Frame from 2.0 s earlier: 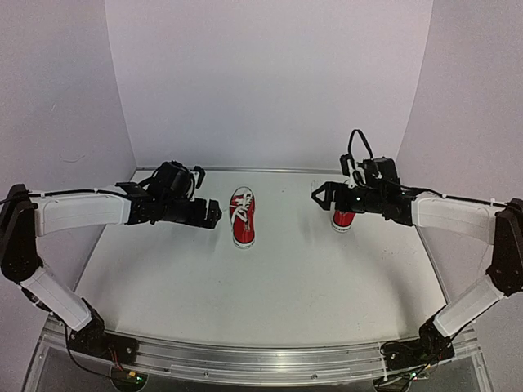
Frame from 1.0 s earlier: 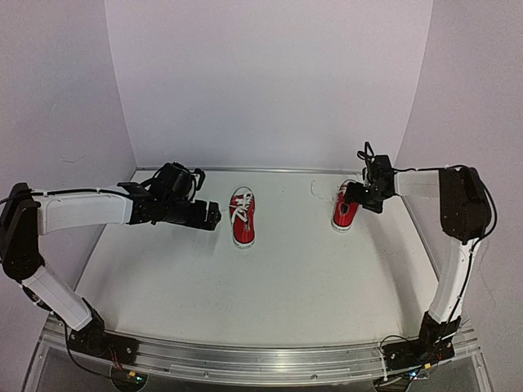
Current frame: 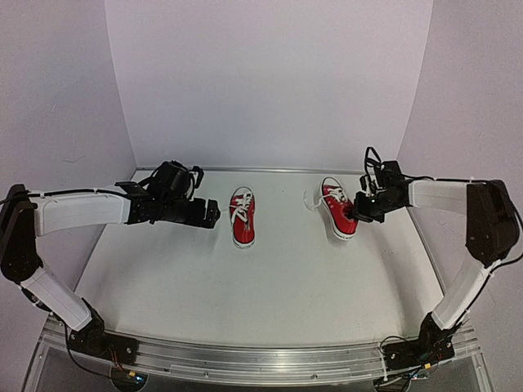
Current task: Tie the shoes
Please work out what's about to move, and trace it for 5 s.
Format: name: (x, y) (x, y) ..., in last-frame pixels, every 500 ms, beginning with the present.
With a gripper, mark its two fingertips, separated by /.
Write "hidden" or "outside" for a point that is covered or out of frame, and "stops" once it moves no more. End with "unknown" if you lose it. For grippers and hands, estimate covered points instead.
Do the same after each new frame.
red sneaker with white laces: (338, 208) (300, 229) (286, 231) (281, 204) (280, 198) (289, 198) (327, 205) (298, 257) (284, 278) stops
white shoelace: (326, 197) (287, 220) (273, 223) (274, 193) (273, 186) (281, 186) (319, 191) (294, 240) (284, 260) stops
left gripper: (220, 212)/(217, 217) (225, 209)/(222, 214) (218, 202)/(216, 206) (229, 218)/(230, 225) (243, 224)/(259, 244) (261, 224)/(271, 237) (284, 220)/(284, 224) (263, 243)/(263, 246) (248, 250)/(248, 252) (245, 246)/(245, 248) (247, 246)/(246, 248)
right gripper: (347, 214)/(351, 216) (315, 238)/(318, 241) (302, 243)/(305, 246) (296, 216)/(299, 220) (294, 210)/(297, 213) (301, 212)/(305, 215) (333, 221)/(336, 224) (305, 269)/(309, 272) (288, 274)/(300, 282) (315, 234)/(336, 253) (336, 248)/(349, 254)

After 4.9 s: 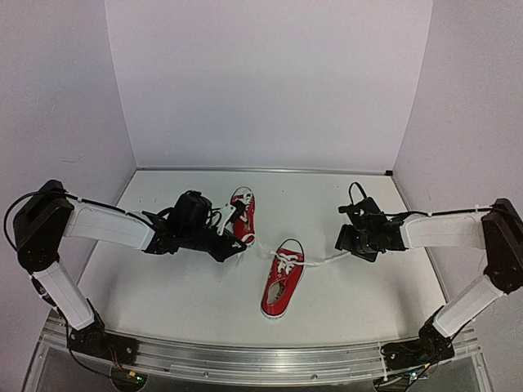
red sneaker with white laces: (284, 278) (284, 278) (284, 278) (283, 279) (281, 279) (270, 281) (256, 281) stops
white shoelace: (287, 260) (287, 260) (287, 259) (286, 264) (281, 266) (271, 269) (257, 269) (256, 271) (257, 262) (255, 259) (251, 260)
left gripper: (247, 246)/(246, 248) (248, 244)/(247, 247) (249, 244)/(248, 247) (253, 263)/(252, 266) (256, 278)/(254, 280) (252, 278)/(250, 281) (242, 276)/(241, 279) (241, 268)/(239, 271) (232, 241)/(231, 244) (225, 241)/(224, 244) (219, 258)/(218, 261)
right gripper: (336, 247)/(351, 254) (336, 249)/(343, 253) (330, 238)/(333, 241) (311, 256)/(313, 258) (296, 259)/(298, 262) (290, 275)/(292, 278) (275, 277)/(277, 280) (271, 288)/(273, 291) (291, 254)/(292, 256) (287, 235)/(289, 237) (268, 226)/(270, 229)

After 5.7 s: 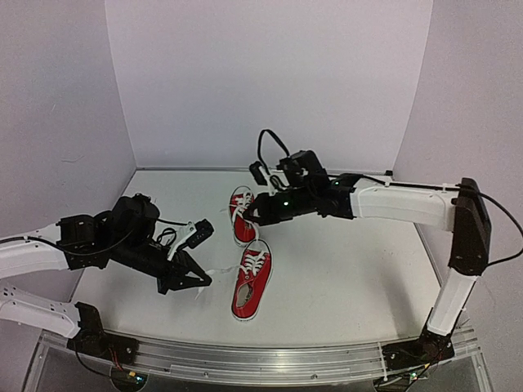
white shoelace: (245, 261) (239, 268) (237, 270) (238, 266) (233, 264) (235, 265) (236, 266) (236, 268) (236, 270) stops
left gripper: (212, 281)/(210, 284) (210, 295)/(208, 298) (213, 296)/(212, 300) (226, 267)/(225, 269) (225, 236)/(224, 239) (234, 234)/(233, 238) (243, 233)/(242, 237) (247, 240)/(245, 245) (250, 250)/(247, 256) (251, 258)/(246, 266) (250, 265)/(244, 275)
right gripper: (243, 215)/(244, 217) (178, 258)/(180, 261) (201, 237)/(216, 243) (243, 248)/(247, 252) (246, 261)/(249, 265) (251, 263)/(253, 266) (247, 259)/(250, 262) (247, 261)/(250, 264) (248, 262)/(251, 265) (249, 261)/(251, 265) (251, 258)/(253, 261)

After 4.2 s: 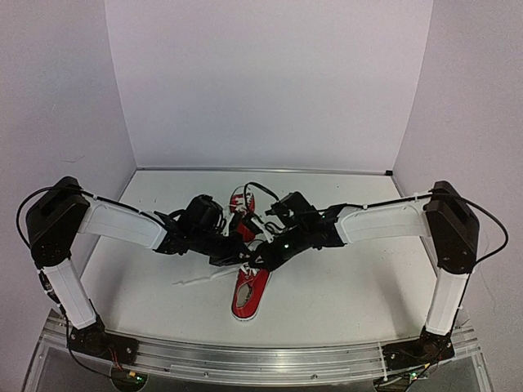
white shoelace: (236, 270) (238, 271) (242, 271) (248, 270) (248, 269) stops
left gripper: (251, 254)/(248, 261) (250, 261)/(245, 270) (253, 266)/(246, 276) (257, 268)/(252, 277) (259, 268)/(255, 276) (260, 267)/(256, 275) (259, 265)/(255, 273) (258, 262)/(254, 269) (238, 256)/(234, 262) (221, 262)/(218, 266) (220, 280)/(211, 282)
right gripper: (248, 263)/(251, 266) (250, 260)/(252, 263) (251, 258)/(253, 261) (251, 258)/(254, 262) (259, 268)/(263, 273) (254, 282)/(257, 286) (251, 283)/(254, 287) (253, 281)/(256, 285) (258, 281)/(260, 285) (263, 283)/(264, 286) (266, 283)/(268, 286)

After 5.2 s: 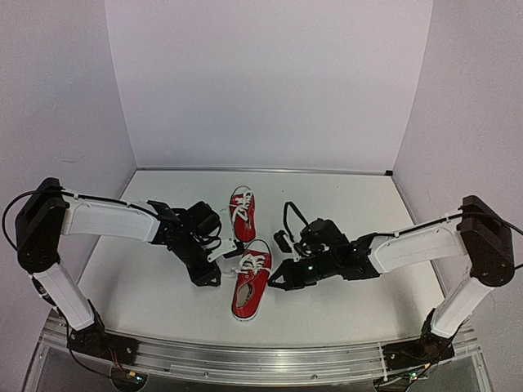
white shoelace: (247, 266) (247, 266) (247, 266) (247, 266) (247, 265) (247, 265) (247, 265) (248, 265) (250, 263) (254, 262) (257, 259)
left gripper: (220, 283)/(208, 285) (221, 280)/(210, 281) (219, 275)/(212, 277) (218, 274)/(213, 276) (219, 283)/(211, 283) (220, 278)/(213, 279) (221, 276)/(215, 277) (221, 278)/(216, 279) (233, 278)/(230, 279) (240, 274)/(237, 276) (223, 261)/(221, 264)
right gripper: (267, 282)/(269, 285) (271, 283)/(273, 287) (272, 283)/(273, 287) (272, 283)/(274, 287) (272, 284)/(274, 287) (272, 284)/(273, 287) (271, 284)/(273, 287) (271, 284)/(273, 287) (270, 280)/(272, 283) (276, 268)/(277, 272) (296, 260)/(298, 263)

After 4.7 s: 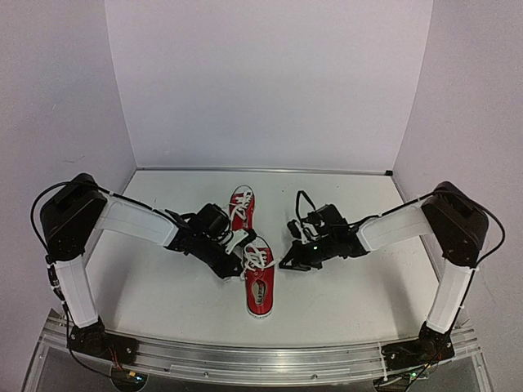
left gripper: (242, 273)/(239, 275) (214, 255)/(212, 258) (187, 241)/(186, 245) (169, 254)/(168, 258) (163, 260)/(163, 263) (169, 265)/(168, 269) (190, 265)/(188, 268) (191, 225)/(187, 232) (195, 214)/(185, 223) (229, 271)/(208, 279) (231, 274)/(211, 279)
right gripper: (279, 264)/(280, 267) (305, 258)/(307, 260) (331, 255)/(332, 258) (348, 269)/(349, 272) (361, 268)/(361, 271) (363, 267)/(364, 270) (332, 269)/(334, 272) (322, 227)/(339, 236) (311, 186)/(316, 191) (295, 201)/(297, 206) (295, 204)/(297, 209)

